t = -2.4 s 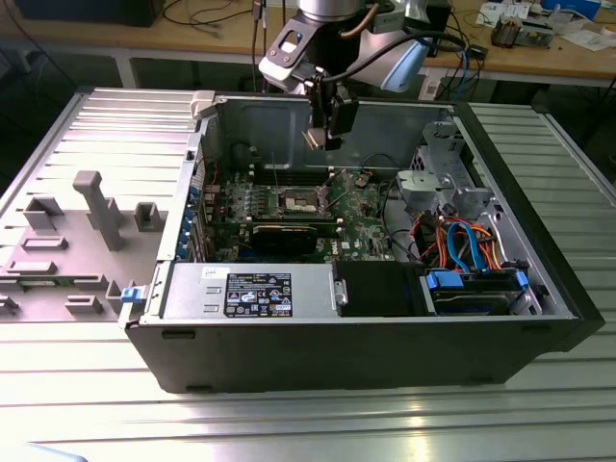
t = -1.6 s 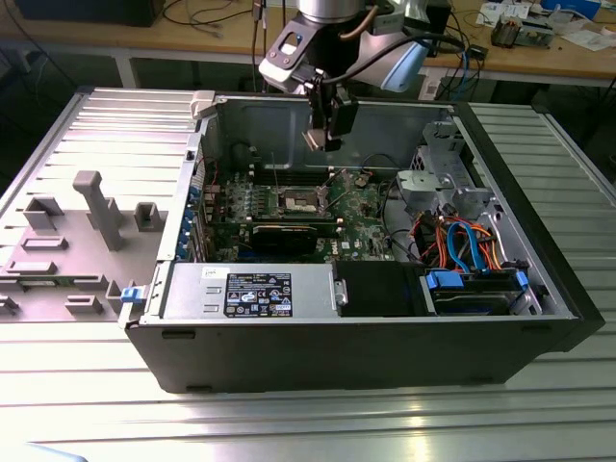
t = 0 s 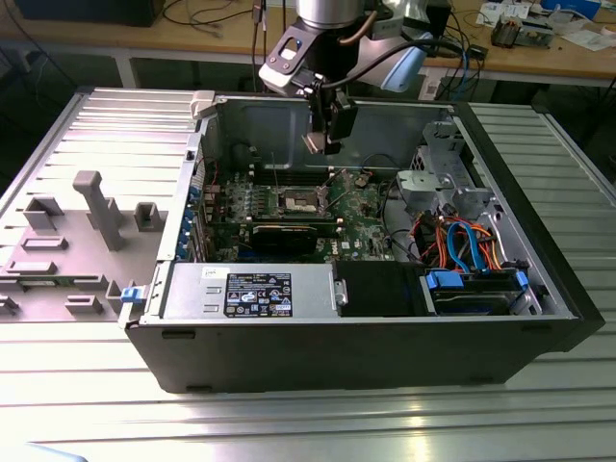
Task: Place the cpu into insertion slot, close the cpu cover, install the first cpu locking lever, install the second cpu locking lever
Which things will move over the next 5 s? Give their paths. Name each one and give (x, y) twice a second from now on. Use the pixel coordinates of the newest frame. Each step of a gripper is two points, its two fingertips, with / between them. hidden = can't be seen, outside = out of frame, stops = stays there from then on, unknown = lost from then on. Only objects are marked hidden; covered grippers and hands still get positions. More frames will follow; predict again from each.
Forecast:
gripper: (330, 153)/(319, 135) (329, 154)/(319, 136) (329, 154)/(319, 136) (329, 154)/(319, 136) (328, 155)/(318, 137) (327, 161)/(319, 142) (321, 161)/(313, 143) stops

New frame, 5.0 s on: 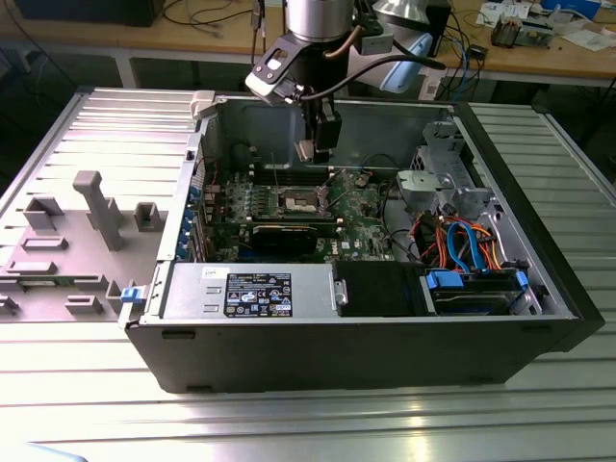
silver CPU chip: (311, 150) (311, 151) (310, 152) (310, 152) (310, 153) (309, 154) (309, 155) (308, 158) (308, 161) (307, 164) (307, 167)
gripper: (319, 162)/(312, 143) (319, 162)/(312, 143) (319, 162)/(312, 143) (319, 163)/(312, 144) (318, 165)/(313, 146) (317, 166)/(313, 147) (316, 168)/(312, 149) (315, 169)/(312, 150) (314, 172)/(312, 153) (313, 176)/(312, 157) (313, 179)/(311, 160)

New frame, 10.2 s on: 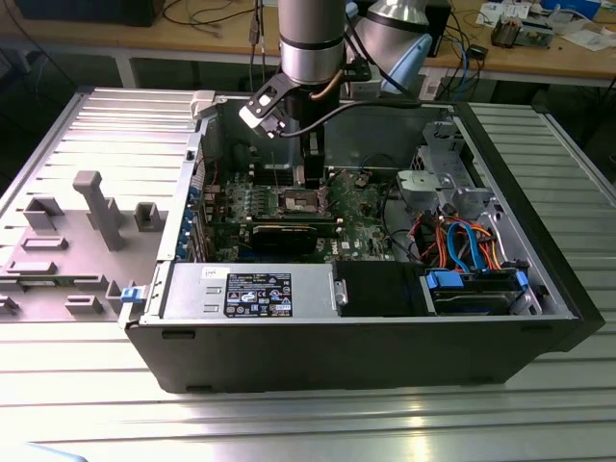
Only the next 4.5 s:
silver CPU chip: (306, 176) (304, 180) (303, 182) (303, 184) (302, 187) (301, 191) (299, 195) stops
gripper: (311, 187)/(310, 168) (310, 190)/(308, 171) (308, 192)/(306, 174) (307, 195)/(306, 177) (307, 198)/(305, 179) (305, 201)/(304, 182) (304, 204)/(303, 186) stops

